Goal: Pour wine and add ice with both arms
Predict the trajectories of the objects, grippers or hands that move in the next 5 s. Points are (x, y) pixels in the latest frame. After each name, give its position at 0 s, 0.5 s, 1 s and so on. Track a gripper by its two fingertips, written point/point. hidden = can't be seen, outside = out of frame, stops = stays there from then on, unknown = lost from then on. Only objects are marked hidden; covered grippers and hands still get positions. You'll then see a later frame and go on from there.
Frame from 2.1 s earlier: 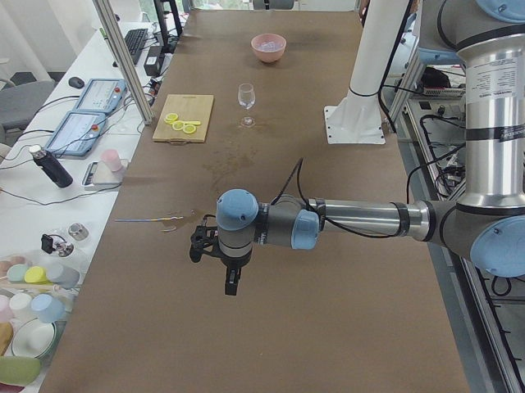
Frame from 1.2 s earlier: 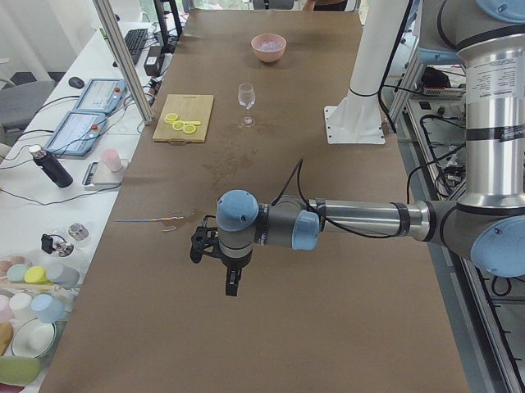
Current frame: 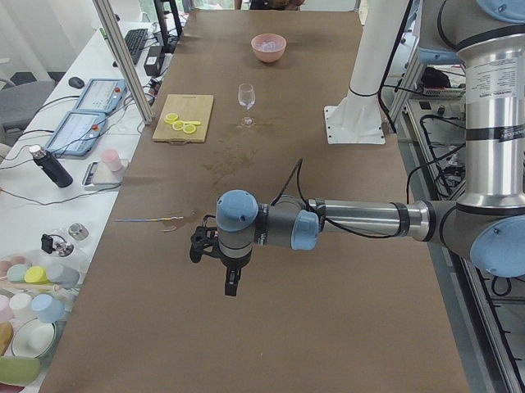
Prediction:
robot's left gripper: (233, 290)/(238, 260) (229, 284)/(235, 255) (210, 257)/(220, 229) (215, 214)/(220, 190) (231, 199)/(232, 176) (242, 204)/(240, 183) (251, 204)/(247, 184) (249, 209)/(244, 189) (243, 209)/(240, 191) (239, 212)/(235, 195) (234, 213)/(230, 196)

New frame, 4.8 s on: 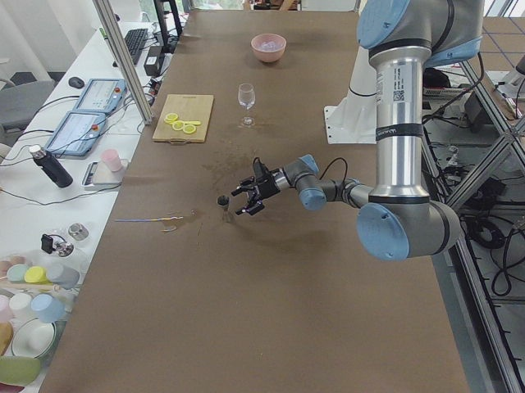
steel jigger: (225, 208) (225, 208) (225, 208) (225, 208) (225, 208) (225, 208) (225, 208) (223, 192) (220, 168) (219, 144) (228, 122)
robot's left gripper: (236, 213)/(232, 196) (233, 214)/(229, 198) (233, 217)/(229, 201) (231, 218)/(227, 201) (227, 219)/(223, 203) (223, 219)/(219, 204) (219, 216)/(217, 207) (217, 214)/(216, 210) (210, 188)/(209, 185) (210, 149)/(210, 145) (214, 116)/(215, 113)

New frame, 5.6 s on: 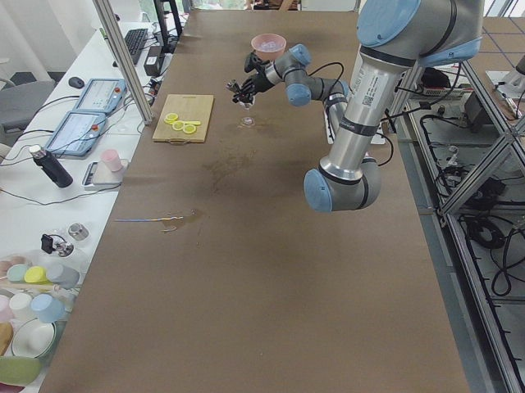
steel jigger: (240, 93) (247, 86) (254, 83) (259, 80) (260, 80) (261, 80) (262, 79) (259, 76) stops
robot's left gripper: (234, 102)/(234, 99) (245, 93)/(247, 89) (252, 91)/(253, 88) (254, 89)/(256, 86) (256, 89)/(257, 86) (261, 88)/(262, 86) (259, 89)/(261, 87) (255, 85)/(257, 82) stops

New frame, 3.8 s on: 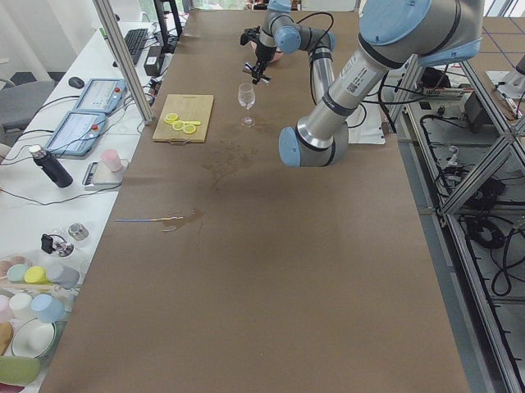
steel jigger: (258, 74) (258, 73) (258, 72) (258, 72) (257, 73) (248, 83) (238, 96) (227, 119) (221, 139) (226, 151) (231, 163)
robot's left gripper: (255, 85)/(257, 83) (256, 83)/(258, 81) (257, 83)/(259, 81) (257, 85)/(260, 84) (257, 82)/(259, 81) (248, 91)/(250, 89) (234, 105)/(235, 102) (223, 126)/(223, 122) (214, 152)/(214, 148) (224, 166)/(223, 161) (226, 175)/(225, 171)

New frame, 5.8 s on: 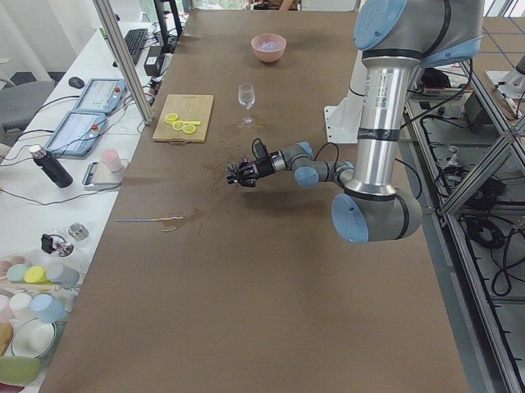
robot's left gripper: (228, 182)/(227, 179) (227, 183)/(226, 180) (227, 185)/(226, 181) (227, 188)/(225, 183) (228, 191)/(226, 181) (232, 192)/(227, 175) (233, 190)/(229, 173) (239, 186)/(235, 169) (245, 182)/(241, 165) (248, 169)/(245, 152) (248, 156)/(248, 141)

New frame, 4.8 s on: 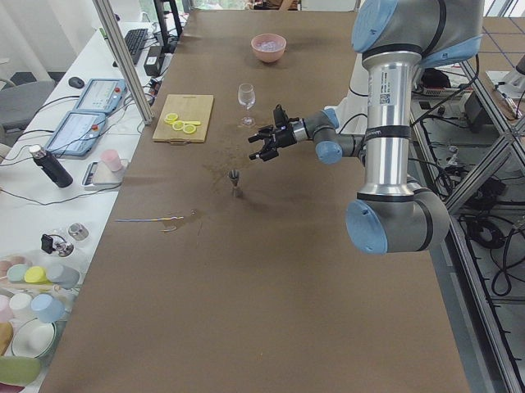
clear ice cube: (269, 45) (269, 45) (269, 45) (269, 45) (269, 45) (269, 45) (268, 44) (264, 40) (261, 37) (255, 34) (244, 37)
robot's left gripper: (249, 158)/(248, 142) (245, 162)/(247, 148) (224, 179)/(231, 164) (193, 179)/(202, 162) (191, 188)/(200, 170) (193, 193)/(201, 175) (192, 193)/(200, 175) (192, 192)/(199, 175) (192, 193)/(199, 175) (191, 193)/(198, 175) (188, 197)/(197, 179)
robot's right gripper: (265, 8)/(265, 2) (262, 7)/(260, 2) (260, 12)/(257, 8) (258, 23)/(256, 18) (262, 40)/(258, 34) (266, 46)/(262, 38) (270, 48)/(265, 40) (270, 48)/(268, 45) (268, 46)/(267, 44) (255, 33)/(254, 32) (244, 39)/(244, 38)

